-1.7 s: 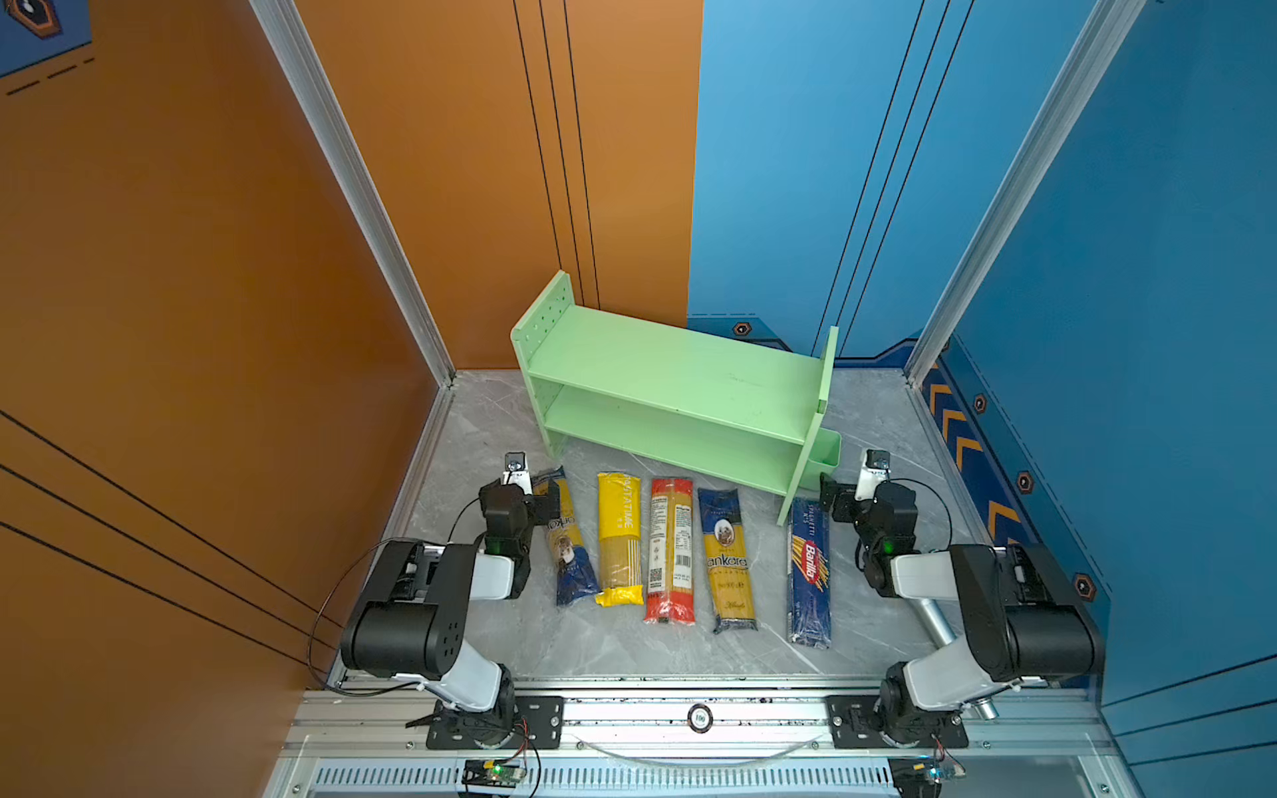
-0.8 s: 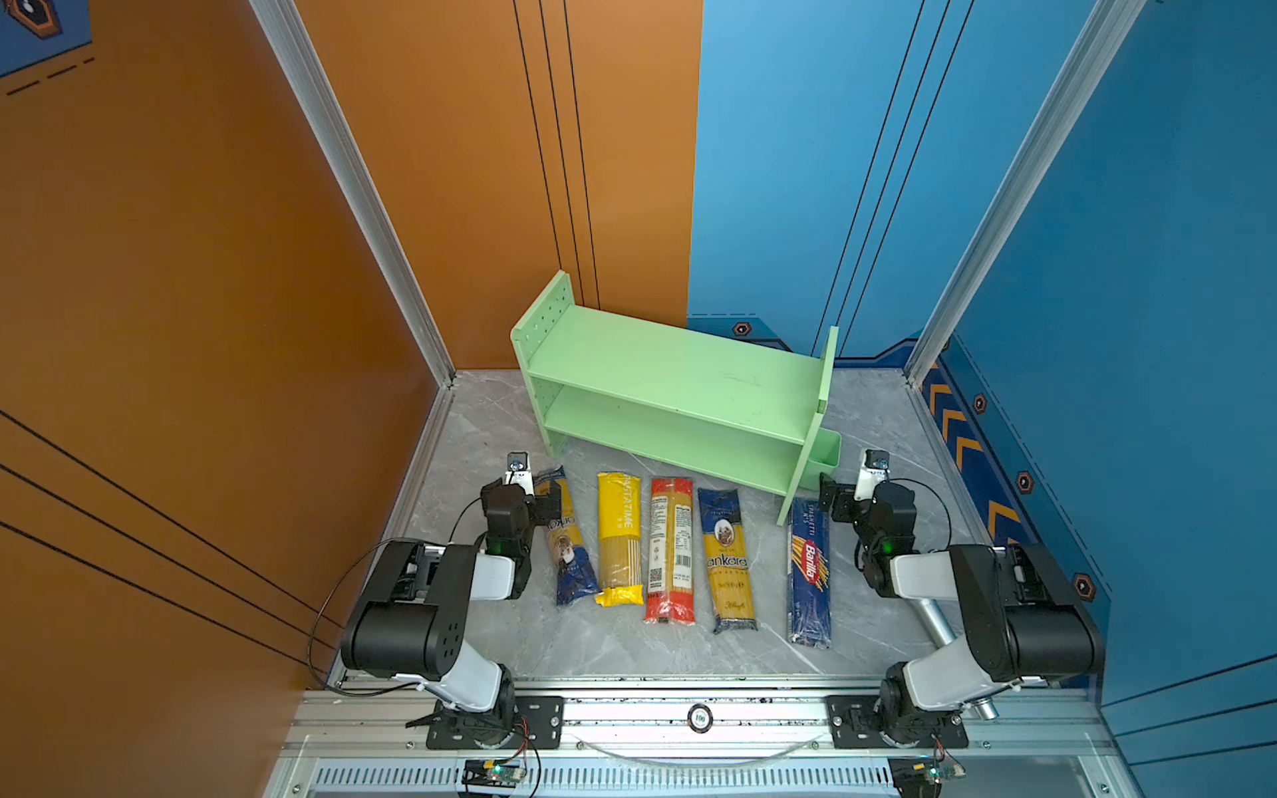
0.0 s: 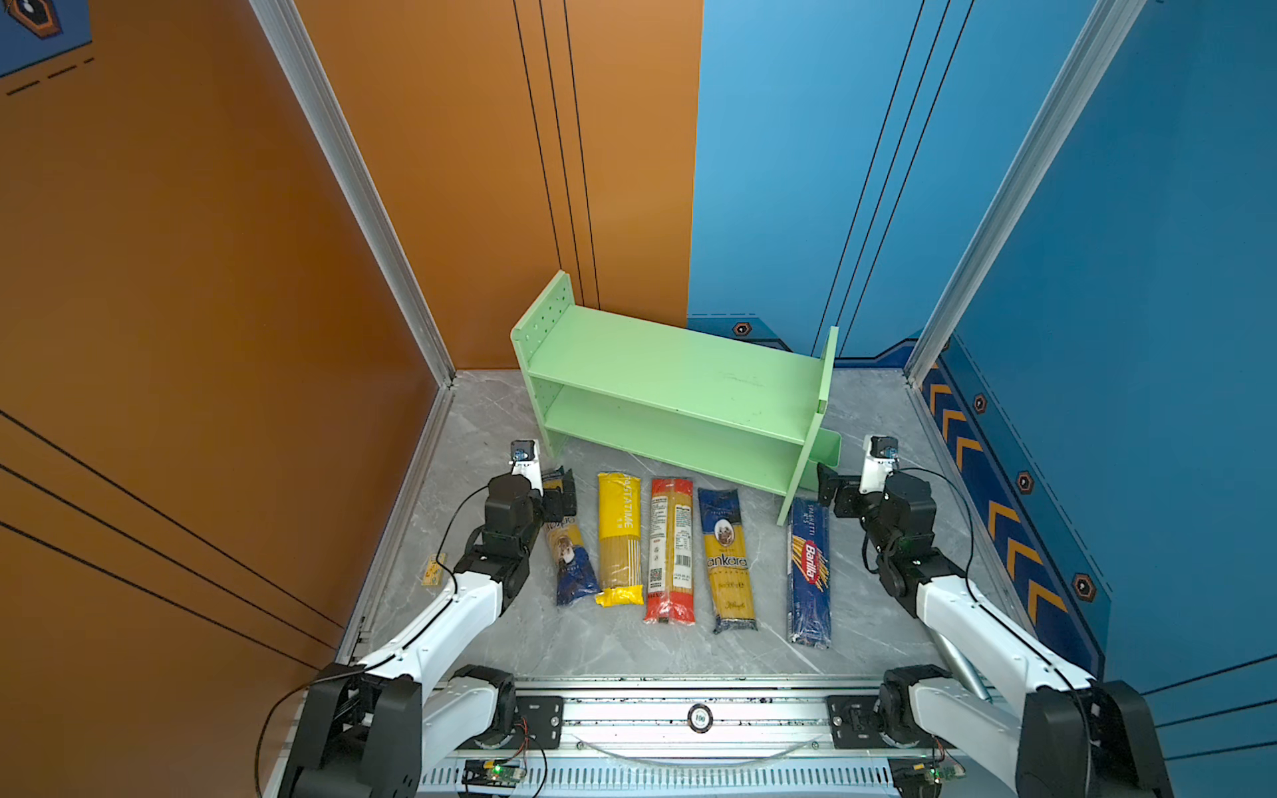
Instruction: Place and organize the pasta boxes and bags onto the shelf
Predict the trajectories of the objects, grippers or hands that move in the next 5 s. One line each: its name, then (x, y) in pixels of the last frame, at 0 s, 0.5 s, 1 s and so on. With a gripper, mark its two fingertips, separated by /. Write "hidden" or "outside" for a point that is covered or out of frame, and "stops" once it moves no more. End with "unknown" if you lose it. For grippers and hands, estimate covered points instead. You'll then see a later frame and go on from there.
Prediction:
blue and yellow spaghetti bag: (565, 537) (565, 537) (565, 537) (565, 537) (564, 536) (563, 535) (558, 538) (555, 542) (561, 539) (572, 532) (593, 517)
robot's left gripper: (521, 470)/(570, 471) (541, 506)/(589, 502) (546, 545)/(593, 533) (545, 572)/(591, 556) (544, 578)/(587, 561) (552, 574)/(580, 563) (557, 571)/(572, 565) (551, 578)/(566, 572) (564, 571)/(579, 567) (566, 567)/(582, 564) (579, 559)/(593, 557)
robot's right gripper: (822, 465)/(874, 466) (794, 511)/(845, 508) (762, 518)/(813, 509) (756, 522)/(807, 510) (755, 524)/(805, 512) (749, 528)/(799, 514) (749, 528)/(798, 514) (743, 526)/(792, 513) (736, 525)/(784, 510) (725, 527)/(772, 511) (718, 531)/(764, 514)

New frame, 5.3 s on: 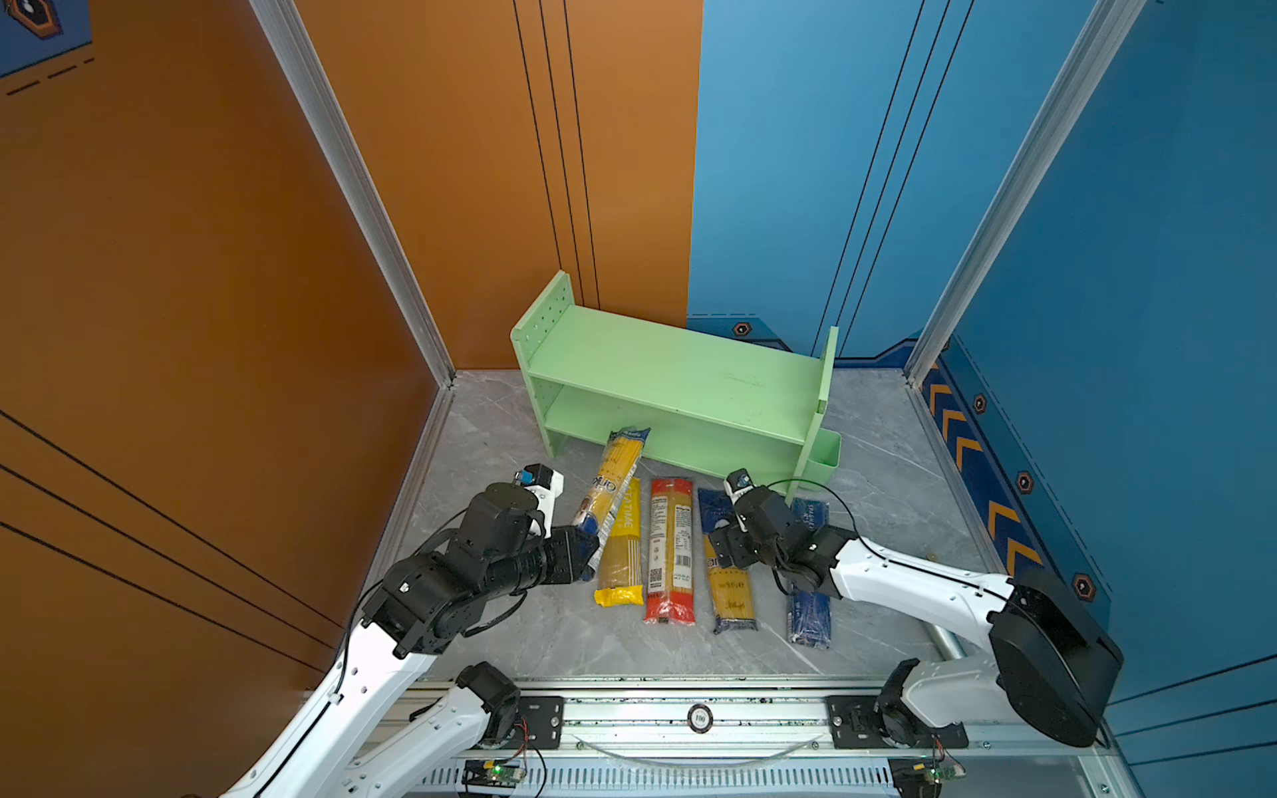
blue and yellow spaghetti bag: (605, 503) (619, 477) (605, 395) (587, 343) (586, 328) (578, 329) (578, 334) stops
robot's left gripper: (585, 545)/(600, 545) (593, 525)/(606, 526) (592, 437)/(606, 437) (569, 376)/(583, 374) stops
robot's right gripper: (713, 536)/(757, 517) (710, 540)/(754, 519) (708, 545)/(751, 522) (708, 550)/(750, 527) (705, 552)/(746, 528) (703, 555)/(744, 530) (696, 555)/(737, 530) stops

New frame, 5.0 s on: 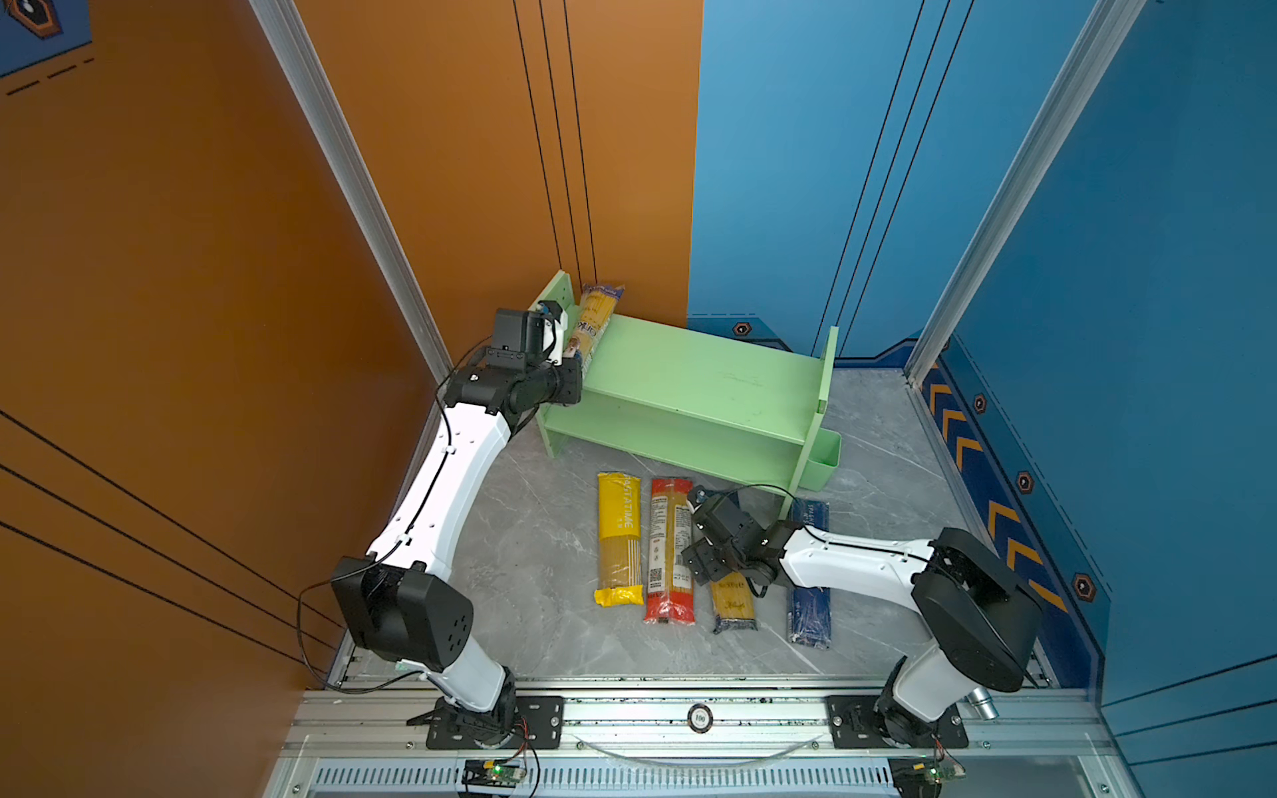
robot's left gripper: (566, 371)/(581, 372) (560, 359)/(585, 361) (550, 344)/(589, 348) (533, 345)/(586, 352) (516, 390)/(574, 399) (554, 491)/(603, 500) (563, 542)/(613, 547) (575, 550)/(624, 550) (586, 556)/(634, 557) (591, 560)/(639, 560) (590, 567)/(637, 565)
robot's right gripper: (690, 557)/(730, 531) (664, 544)/(704, 515) (666, 551)/(705, 521) (667, 554)/(706, 524) (663, 551)/(703, 520) (666, 549)/(708, 518) (671, 542)/(714, 513) (674, 541)/(718, 513) (680, 541)/(723, 514) (687, 542)/(731, 515) (692, 542)/(737, 516)

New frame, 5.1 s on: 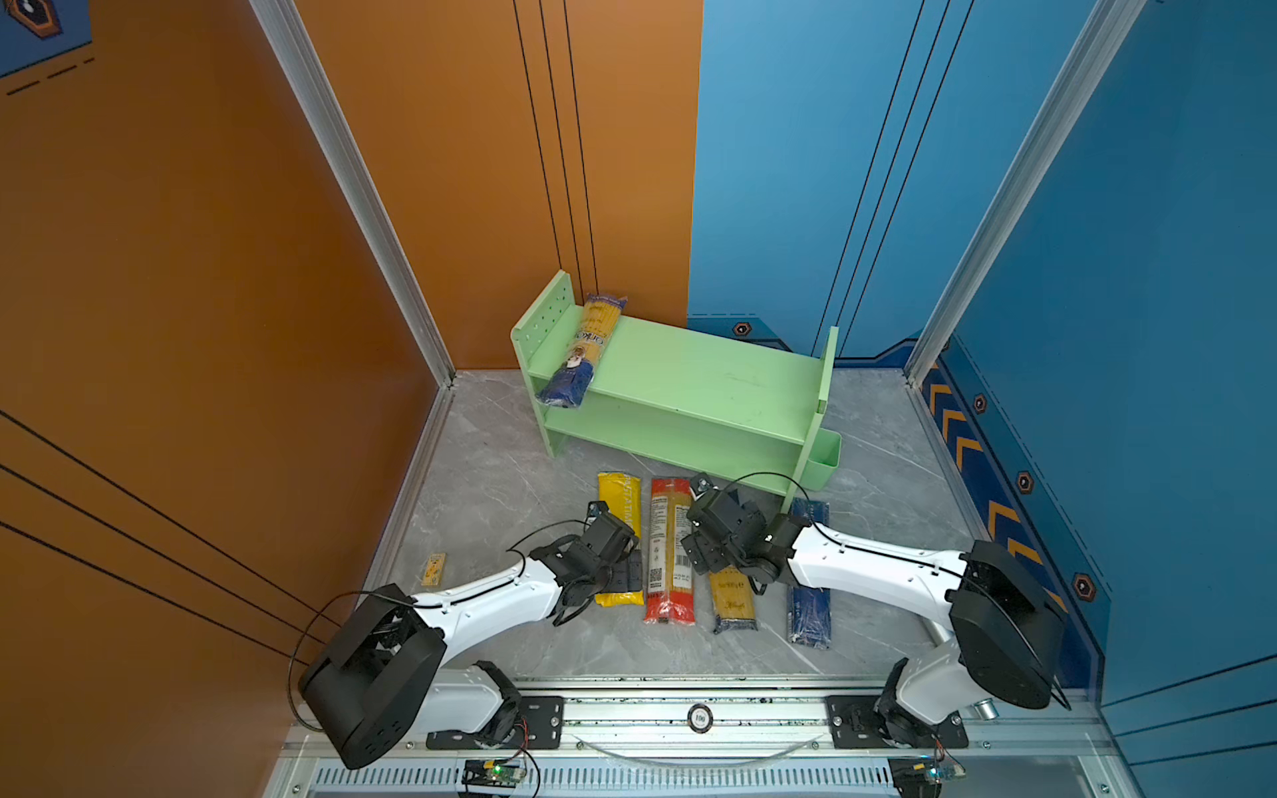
robot's left gripper: (591, 567)/(638, 565) (595, 567)/(642, 567) (595, 568)/(642, 567) (595, 567)/(642, 567) (596, 564)/(644, 565) (595, 570)/(637, 572) (597, 573)/(627, 575) (603, 571)/(621, 573) (601, 576)/(619, 578) stops

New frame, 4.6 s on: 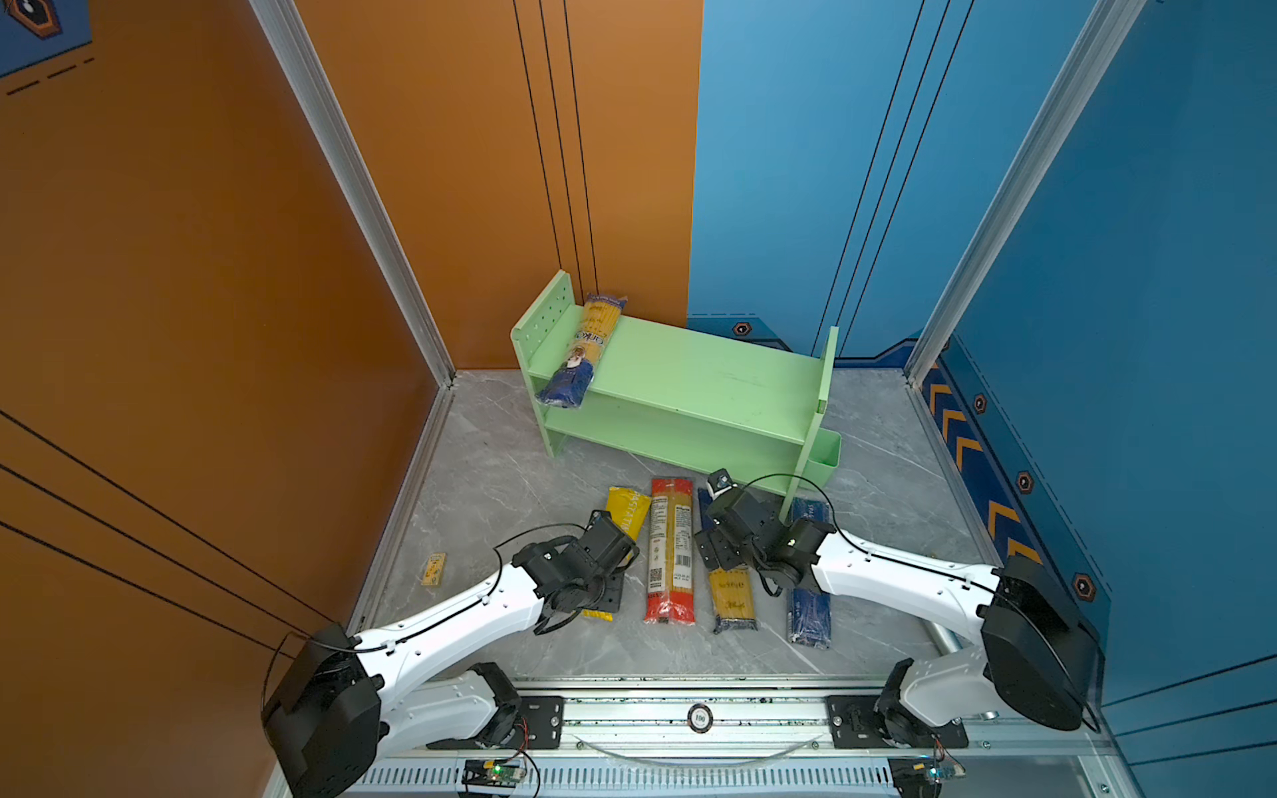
yellow spaghetti bag: (613, 553) (616, 549) (620, 548) (626, 546) (635, 541) (643, 542) (651, 534) (663, 516) (671, 439) (674, 349) (670, 348)
robot's left gripper: (596, 584)/(615, 586) (599, 581)/(617, 583) (604, 584)/(621, 586) (611, 586)/(629, 588) (615, 583)/(631, 585) (620, 585)/(635, 588) (629, 580)/(643, 583) (640, 567)/(653, 571) (647, 506)/(660, 510) (652, 389)/(669, 393) (648, 376)/(666, 380)

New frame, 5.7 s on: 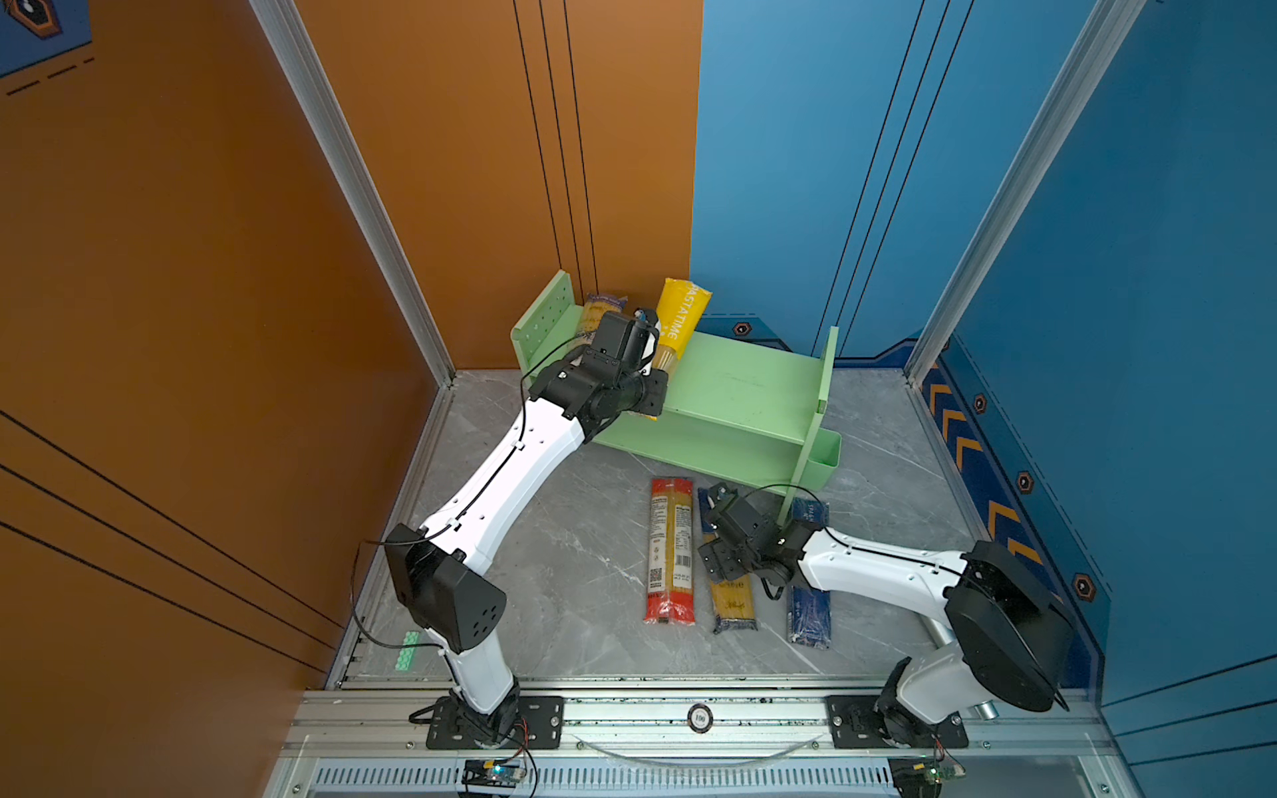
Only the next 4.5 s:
robot's left gripper: (644, 380)/(663, 385) (644, 380)/(662, 385) (643, 373)/(669, 379) (640, 363)/(674, 370) (631, 355)/(676, 367) (616, 407)/(669, 426) (592, 461)/(645, 477) (583, 485)/(635, 498) (593, 502)/(643, 515) (606, 514)/(657, 527)

